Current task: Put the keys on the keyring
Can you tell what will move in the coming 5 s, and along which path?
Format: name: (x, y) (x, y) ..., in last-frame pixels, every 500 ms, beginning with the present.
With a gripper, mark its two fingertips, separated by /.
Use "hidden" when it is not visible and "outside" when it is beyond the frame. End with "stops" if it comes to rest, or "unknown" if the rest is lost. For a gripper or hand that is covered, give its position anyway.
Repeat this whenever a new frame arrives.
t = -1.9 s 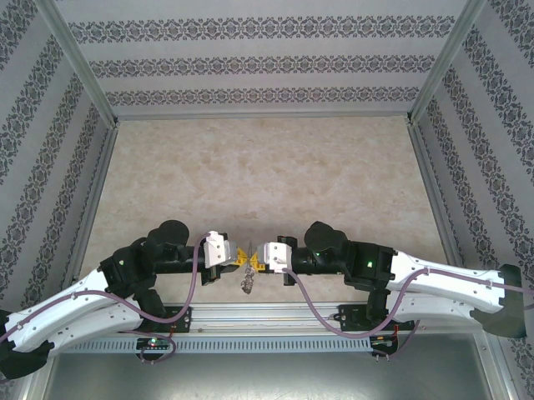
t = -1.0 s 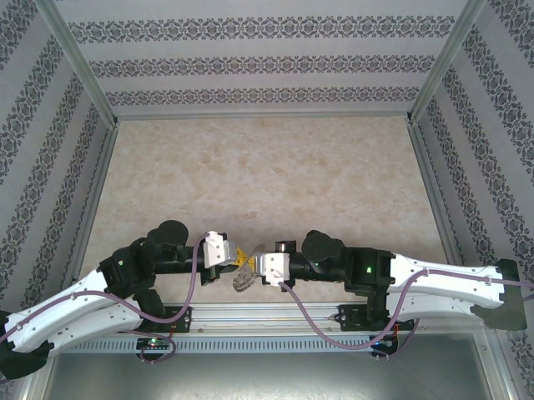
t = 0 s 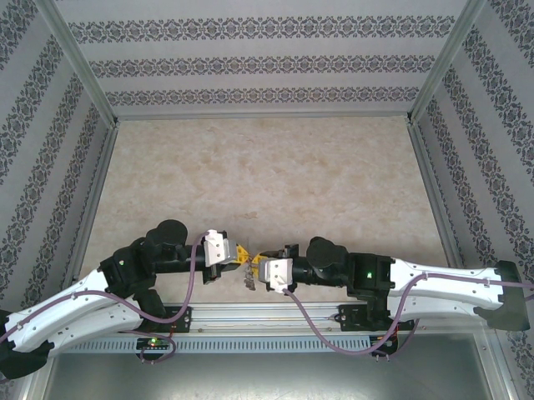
large metal keyring plate with small rings: (249, 265) (255, 263) (255, 267) (252, 266) (250, 266) (251, 266) (254, 267) (258, 268) (262, 268) (260, 267) (256, 265)
robot's left gripper: (248, 257)/(248, 257) (250, 253)/(250, 253) (250, 258)/(250, 258) (249, 259)/(249, 259) (249, 259)/(249, 259) (249, 258)/(250, 259) (252, 249)/(252, 254) (251, 256)/(251, 256) (258, 261)/(258, 261) (257, 261)/(257, 261) (255, 256)/(256, 260)
robot's right gripper: (253, 269)/(253, 263) (260, 268)/(260, 261) (258, 268)/(259, 260) (256, 267)/(257, 259) (253, 264)/(254, 254) (253, 259)/(253, 259) (255, 255)/(255, 255) (257, 258)/(257, 252) (256, 262)/(256, 253) (257, 263)/(258, 252) (258, 257)/(258, 257)

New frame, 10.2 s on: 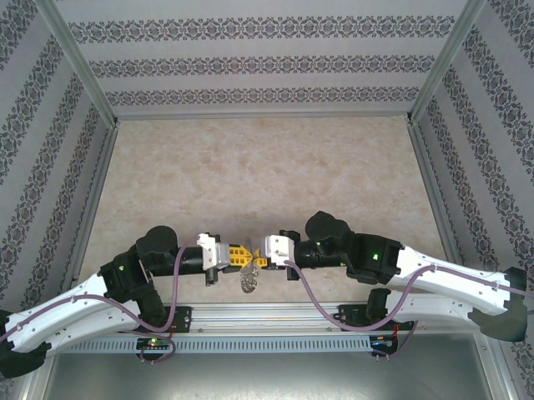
large metal keyring plate with small rings: (249, 266) (260, 264) (257, 264) (254, 263) (252, 263) (251, 264) (252, 264) (254, 261) (251, 263) (253, 263) (255, 262)
robot's right gripper: (255, 259)/(255, 258) (262, 261)/(262, 250) (258, 261)/(259, 251) (257, 258)/(257, 258) (256, 257)/(256, 257) (257, 259)/(257, 253) (261, 257)/(261, 257) (260, 253)/(260, 253) (259, 255)/(259, 255) (258, 256)/(258, 250) (259, 255)/(259, 248)

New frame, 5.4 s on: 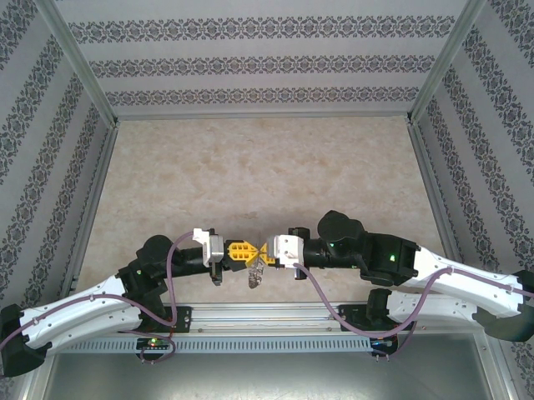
large metal keyring plate with small rings: (257, 262) (253, 263) (249, 264) (247, 265) (246, 267) (251, 267) (251, 266) (248, 265) (250, 264) (261, 243) (269, 215)
robot's left gripper: (258, 253)/(258, 253) (257, 248)/(258, 252) (255, 256)/(255, 256) (255, 258)/(255, 258) (254, 260)/(254, 260) (254, 261)/(254, 261) (251, 261)/(251, 261) (251, 260)/(251, 260) (248, 254)/(249, 254) (245, 239)/(250, 253) (240, 234)/(247, 247)
robot's right gripper: (261, 254)/(261, 252) (260, 252)/(260, 252) (259, 256)/(259, 253) (258, 257)/(258, 253) (257, 257)/(257, 257) (255, 261)/(255, 255) (258, 273)/(257, 257) (250, 270)/(250, 260) (257, 252)/(257, 252) (262, 234)/(262, 234) (265, 199)/(265, 199)

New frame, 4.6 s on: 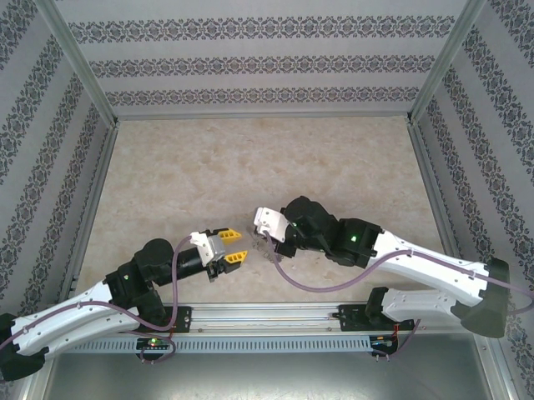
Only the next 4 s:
large metal keyring plate with small rings: (264, 238) (270, 210) (276, 182) (288, 191) (295, 202) stops
robot's left gripper: (243, 238)/(248, 252) (239, 234)/(247, 247) (237, 228)/(249, 249) (238, 227)/(251, 252) (239, 225)/(256, 257) (233, 210)/(257, 229) (162, 186)/(192, 183) (150, 191)/(180, 187) (154, 190)/(182, 188)
robot's right gripper: (263, 230)/(263, 230) (265, 190)/(265, 190) (279, 162)/(279, 162) (298, 210)/(298, 210) (297, 229)/(302, 228) (305, 202)/(333, 193) (347, 191)/(377, 191) (339, 186)/(368, 183) (345, 183)/(373, 183)

